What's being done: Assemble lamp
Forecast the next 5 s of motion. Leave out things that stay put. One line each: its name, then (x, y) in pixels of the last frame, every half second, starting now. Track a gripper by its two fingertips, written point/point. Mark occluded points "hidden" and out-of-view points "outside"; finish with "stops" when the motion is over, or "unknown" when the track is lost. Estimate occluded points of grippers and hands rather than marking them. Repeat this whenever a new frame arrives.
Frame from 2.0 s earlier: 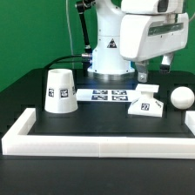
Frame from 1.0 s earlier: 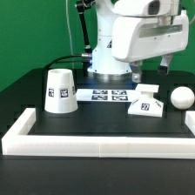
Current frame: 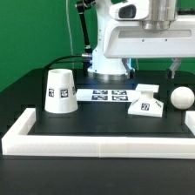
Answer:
white lamp base: (146, 102) (146, 102) (146, 102) (146, 102) (146, 102) (146, 102) (147, 102) (148, 103) (152, 108) (156, 112) (156, 113)
gripper: (133, 78)/(166, 78) (133, 81)/(163, 81) (132, 81)/(162, 81) (131, 85)/(159, 86) (135, 86)/(163, 86) (135, 91)/(162, 92) (138, 92)/(159, 92) (138, 92)/(159, 92) (141, 98)/(163, 97) (145, 103)/(168, 101) (144, 104)/(168, 102)

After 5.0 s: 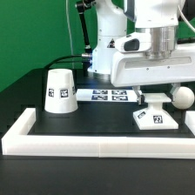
white lamp base: (156, 113) (163, 118) (171, 124) (179, 129) (179, 129) stops
gripper: (144, 104)/(168, 102) (152, 113)/(177, 110) (163, 117)/(190, 114) (167, 119)/(193, 117) (167, 121)/outside (164, 115)/outside (153, 96)/(185, 94) (153, 93)/(184, 91) (150, 90)/(181, 90) (162, 89)/(191, 91) (166, 90)/(193, 91)

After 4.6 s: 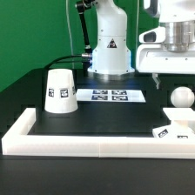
white lamp bulb: (182, 98) (182, 98) (182, 98) (182, 98) (182, 98) (182, 98) (182, 98) (182, 98) (182, 98) (180, 98) (179, 91)
gripper: (165, 90)/(193, 91) (168, 90)/outside (171, 90)/outside (163, 89)/(191, 91) (166, 86)/(193, 87) (166, 87)/outside (167, 92)/outside (170, 93)/outside (168, 98)/outside (169, 100)/(191, 102) (169, 99)/(191, 102)

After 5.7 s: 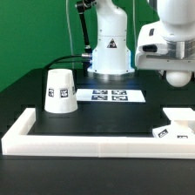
white lamp bulb: (179, 76) (181, 80) (177, 67) (185, 73) (178, 71) (172, 70) (166, 67) (165, 65) (168, 66) (174, 68) (180, 71)
gripper: (167, 79)/(191, 81) (169, 83)/(193, 83) (164, 69)/(190, 67) (173, 70)/outside (159, 68)/(185, 67) (159, 68)/(184, 66) (154, 62)/(181, 62) (149, 63)/(177, 64) (152, 59)/(180, 60) (159, 61)/(189, 63) (163, 63)/(192, 65)

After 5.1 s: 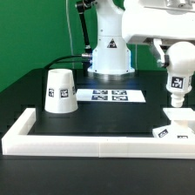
white lamp base: (180, 130) (180, 130) (180, 130) (179, 129) (178, 129) (178, 129) (178, 129) (176, 129) (176, 129) (177, 128) (175, 129)
white lamp bulb: (181, 72) (184, 77) (185, 83) (184, 87) (182, 88) (181, 88) (181, 88) (179, 88) (180, 88) (180, 88) (179, 88)
gripper: (167, 65)/outside (172, 72)/outside (172, 77)/outside (171, 82)/outside (169, 82)/outside (163, 83)/outside (165, 70)/outside (162, 75)/outside (166, 78)/outside (162, 80)/outside (164, 80)/(192, 76)

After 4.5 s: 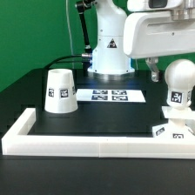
white lamp bulb: (180, 88) (179, 88) (179, 89) (181, 89) (183, 89) (186, 89) (188, 89) (188, 89) (188, 89) (188, 89) (186, 89)
gripper: (162, 80)/outside (164, 80)/(192, 76) (163, 79)/(193, 77) (168, 77)/outside (172, 76)/outside (177, 76)/outside (174, 76)/outside (172, 78)/outside (175, 80)/outside (179, 82)/outside (178, 83)/outside

